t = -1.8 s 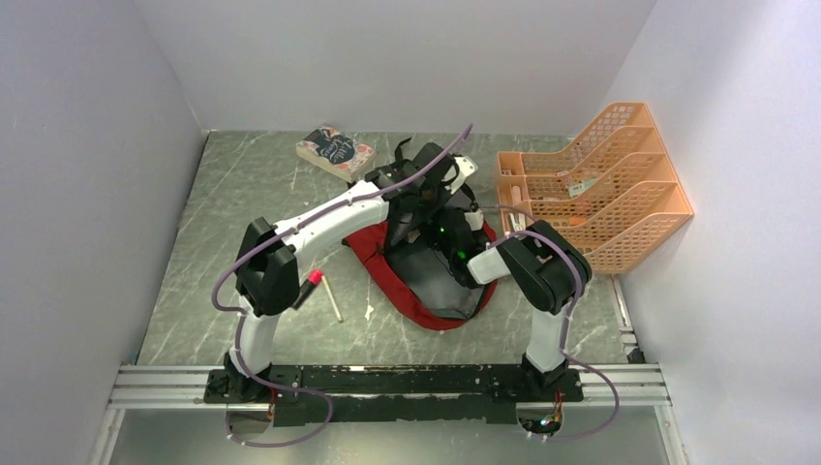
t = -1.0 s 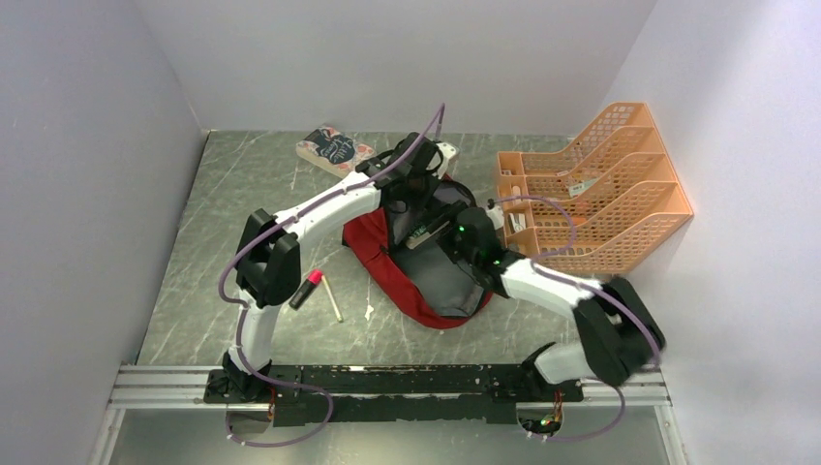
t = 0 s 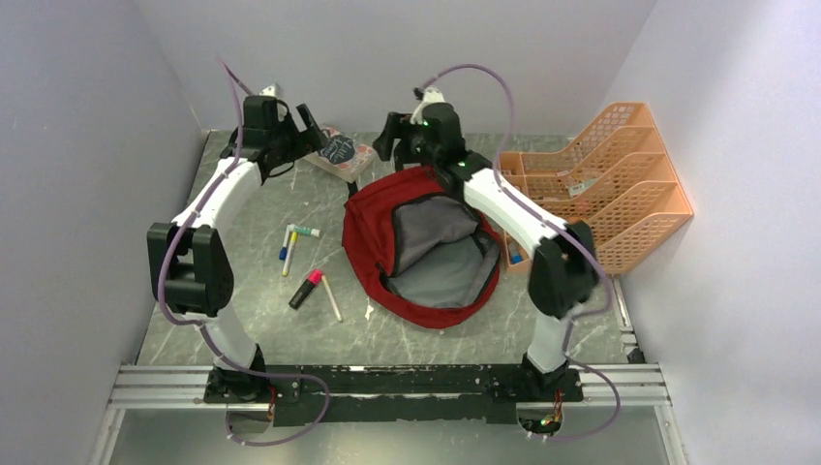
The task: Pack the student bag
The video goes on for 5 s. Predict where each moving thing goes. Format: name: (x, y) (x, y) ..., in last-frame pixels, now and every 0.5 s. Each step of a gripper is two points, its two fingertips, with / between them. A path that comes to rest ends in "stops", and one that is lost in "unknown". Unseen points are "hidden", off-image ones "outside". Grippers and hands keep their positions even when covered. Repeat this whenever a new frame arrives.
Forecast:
robot's left gripper: (299, 153)/(328, 141) (298, 176)/(325, 162) (307, 184)/(328, 166) (320, 185)/(335, 164) (327, 172)/(337, 154) (332, 169)/(335, 165) (328, 168)/(328, 168) (288, 180)/(289, 179) (311, 180)/(327, 160) (329, 177)/(342, 153) (332, 176)/(342, 152)
robot's right gripper: (375, 144)/(401, 144) (371, 146)/(390, 146) (371, 154)/(388, 154) (378, 153)/(394, 156) (382, 148)/(397, 152) (389, 146)/(404, 151) (384, 147)/(399, 151) (377, 148)/(392, 151) (378, 151)/(392, 154) (380, 149)/(395, 153) (385, 152)/(399, 156)

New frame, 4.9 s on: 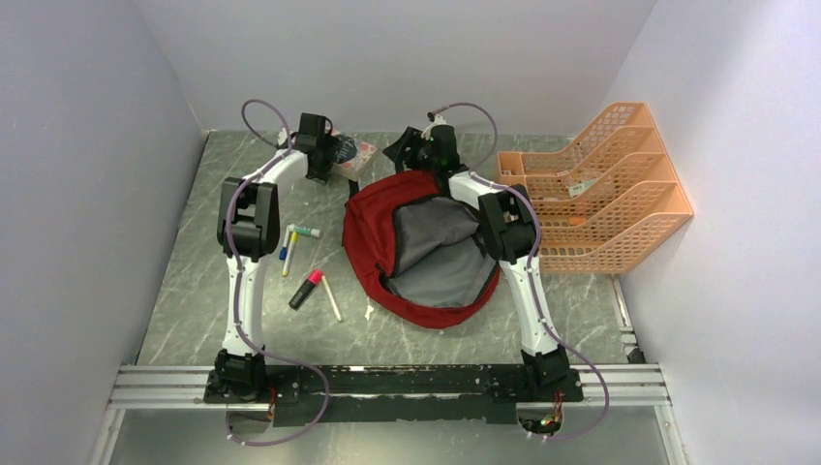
dark floral book: (339, 152) (340, 152) (341, 152) (338, 152) (326, 154) stops
robot's left gripper: (332, 175)/(342, 151) (335, 172)/(342, 154) (340, 166)/(340, 166) (332, 166)/(332, 166) (301, 166)/(301, 166) (275, 186)/(275, 186) (275, 166)/(297, 149) (308, 176)/(331, 160) (307, 183)/(330, 167) stops
robot's right gripper: (385, 152)/(399, 156) (389, 154)/(403, 159) (394, 153)/(407, 158) (396, 152)/(408, 158) (396, 153)/(408, 158) (367, 151)/(382, 153) (349, 149)/(366, 152) (349, 157)/(366, 161) (351, 158)/(367, 164) (369, 154)/(385, 160) (364, 157)/(381, 163)

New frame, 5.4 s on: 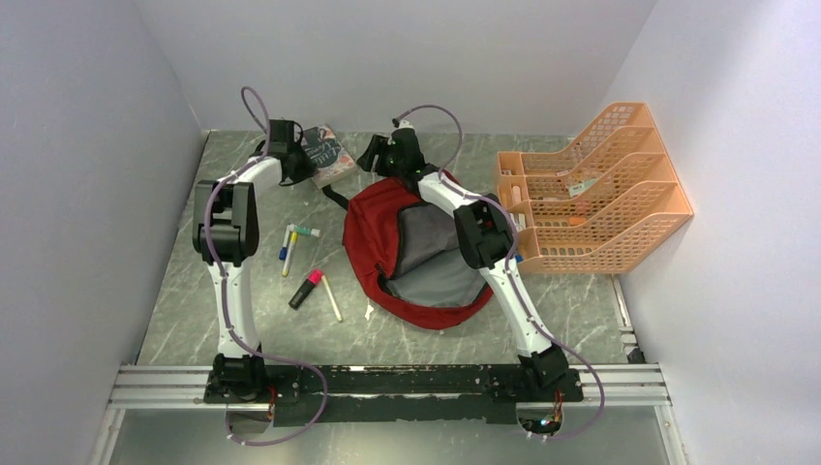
dark floral book: (323, 155) (324, 155) (325, 155) (326, 155) (327, 155) (328, 154) (325, 133) (361, 161) (400, 191) (416, 212) (411, 218)
robot's left gripper: (318, 174)/(318, 174) (312, 176)/(312, 175) (311, 177)/(312, 177) (312, 177)/(312, 177) (313, 176)/(314, 176) (315, 175)/(315, 175) (274, 166)/(295, 151) (270, 128)/(290, 120) (356, 117)/(370, 147) (370, 170)/(372, 213) (381, 177)/(379, 219)
robot's right gripper: (358, 163)/(375, 166) (348, 167)/(366, 171) (343, 154)/(360, 163) (340, 159)/(352, 171) (336, 166)/(345, 176) (340, 174)/(342, 176) (338, 153)/(342, 155) (380, 126)/(385, 126) (443, 191)/(449, 187) (455, 238)/(460, 232) (446, 243)/(449, 236)

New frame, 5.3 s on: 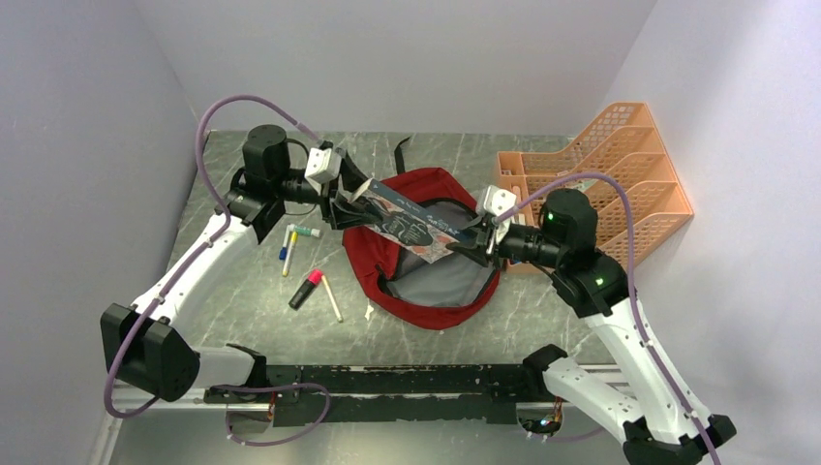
dark floral book: (408, 222) (407, 216) (410, 212) (411, 208) (431, 208) (487, 214) (513, 221) (513, 226) (512, 227) (502, 243) (471, 256)
robot's left gripper: (384, 196)/(381, 220) (383, 209)/(381, 217) (385, 209)/(383, 216) (387, 206)/(385, 212) (396, 178)/(388, 197) (387, 131)/(407, 154) (426, 225)/(443, 256) (424, 242)/(435, 267) (424, 247)/(428, 254) (432, 229)/(432, 229) (433, 216)/(433, 216)
robot's right gripper: (447, 242)/(450, 233) (446, 234)/(448, 226) (431, 246)/(441, 224) (422, 226)/(427, 211) (443, 202)/(447, 199) (508, 196)/(515, 199) (515, 222)/(522, 224) (514, 224)/(520, 227) (513, 227)/(520, 229) (507, 241)/(513, 245) (477, 263)/(481, 268)

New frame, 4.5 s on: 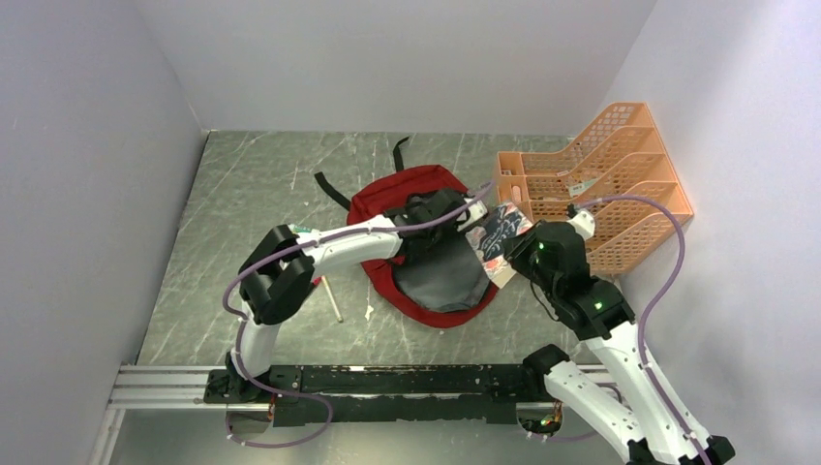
dark floral book: (502, 243) (470, 256) (454, 246) (445, 233) (437, 224) (431, 218) (428, 217) (428, 217) hidden hidden hidden
robot's left gripper: (432, 228)/(432, 228) (433, 217)/(433, 217) (436, 207)/(436, 207) (435, 205)/(435, 205) (435, 207)/(435, 207) (434, 204)/(434, 204) (433, 205)/(433, 205) (434, 205)/(434, 205) (436, 204)/(453, 224) (393, 190)/(417, 198) (415, 207)/(436, 215)
robot's right gripper: (507, 242)/(512, 246) (477, 262)/(481, 267) (459, 240)/(462, 245) (450, 226)/(452, 230) (434, 213)/(436, 217) (417, 200)/(419, 204) (418, 199)/(428, 213) (441, 201)/(457, 217) (471, 210)/(492, 225) (479, 202)/(502, 216) (480, 207)/(502, 221)

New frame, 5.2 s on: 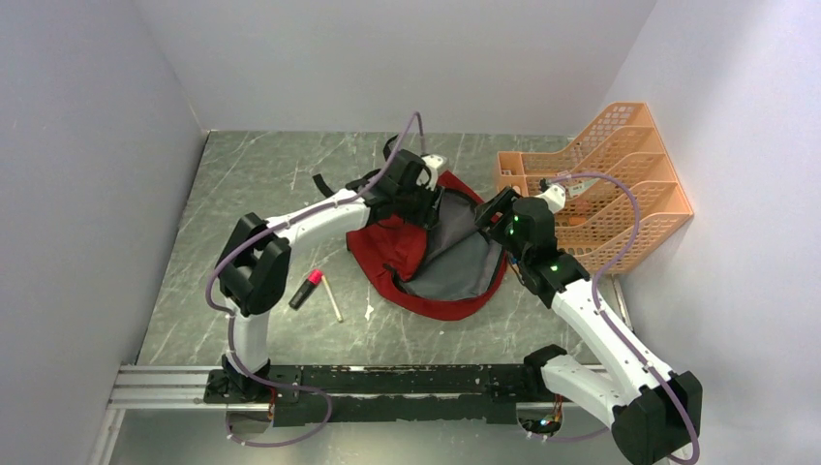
robot's left gripper: (427, 216)/(438, 222) (450, 238)/(450, 238) (453, 256)/(466, 279) (386, 203)/(410, 210) (379, 215)/(403, 219) (369, 227)/(396, 227) (380, 227)/(383, 227) (372, 202)/(372, 202) (376, 198)/(376, 198) (369, 198)/(382, 197) (359, 216)/(376, 213)
robot's right gripper: (480, 207)/(502, 221) (491, 204)/(514, 220) (507, 201)/(528, 217) (494, 209)/(517, 223) (480, 213)/(504, 224) (461, 224)/(483, 231) (455, 234)/(476, 239) (450, 249)/(466, 252) (431, 245)/(448, 243) (399, 224)/(415, 219) (392, 225)/(409, 218)

